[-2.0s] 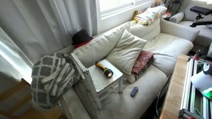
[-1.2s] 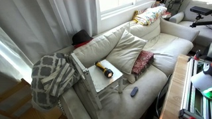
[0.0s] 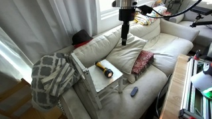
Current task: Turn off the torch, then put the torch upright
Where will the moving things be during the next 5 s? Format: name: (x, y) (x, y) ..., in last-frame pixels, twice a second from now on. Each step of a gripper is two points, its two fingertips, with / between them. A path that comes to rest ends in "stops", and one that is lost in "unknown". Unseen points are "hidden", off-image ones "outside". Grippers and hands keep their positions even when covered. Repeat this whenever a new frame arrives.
gripper: (125, 40)/(124, 45) (113, 47)/(110, 53) (112, 58)/(109, 64) (111, 59)/(108, 65) (110, 60)/(107, 66) (107, 65)/(106, 67) (105, 67)/(105, 67) stops

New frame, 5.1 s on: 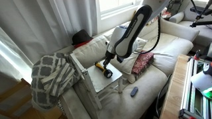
gripper: (104, 68)/(104, 68) (104, 68)/(104, 68) (104, 67)/(104, 67) (105, 66)/(105, 66) (105, 67)/(105, 67) (105, 67)/(105, 67) (105, 67)/(105, 68) (105, 68)/(105, 68) (105, 67)/(105, 67) (105, 63)/(104, 65) (105, 60)/(101, 64)

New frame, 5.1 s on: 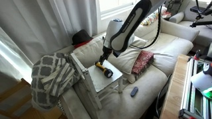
yellow and black torch: (104, 69) (104, 69) (104, 69) (104, 70) (104, 69) (102, 70) (103, 70) (104, 69) (102, 71) stops
gripper: (106, 60)/(101, 64) (103, 60)/(99, 65) (102, 62)/(97, 67) (101, 63)/(96, 68) (100, 64)/(97, 67) (96, 65)/(94, 68) (96, 65)/(95, 68) (96, 64)/(95, 67) (96, 61)/(96, 65) (98, 59)/(97, 64) (97, 63)/(96, 70)

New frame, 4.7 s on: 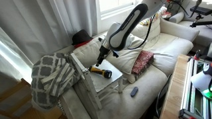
yellow and black torch: (101, 72) (101, 72) (101, 72) (101, 72) (101, 72) (101, 71) (101, 69) (101, 67) stops
gripper: (98, 60)/(97, 66) (96, 65)/(95, 72) (97, 63)/(95, 71) (96, 66)/(94, 74) (97, 68)/(94, 75) (95, 69)/(94, 73) (96, 68)/(94, 71) (95, 64)/(93, 67) (96, 63)/(95, 66) stops

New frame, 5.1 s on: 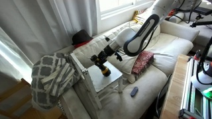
gripper: (95, 62)/(95, 65) (94, 62)/(94, 66) (94, 62)/(94, 66) (93, 61)/(94, 65) (94, 59)/(95, 63) (96, 59)/(97, 63) (96, 56)/(97, 63) (98, 59)/(99, 65) (102, 60)/(102, 66) (106, 57)/(106, 62) (112, 51)/(112, 56)

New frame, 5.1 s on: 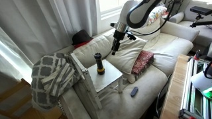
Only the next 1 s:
gripper: (112, 50)/(113, 55) (117, 43)/(119, 47) (120, 36)/(122, 40)

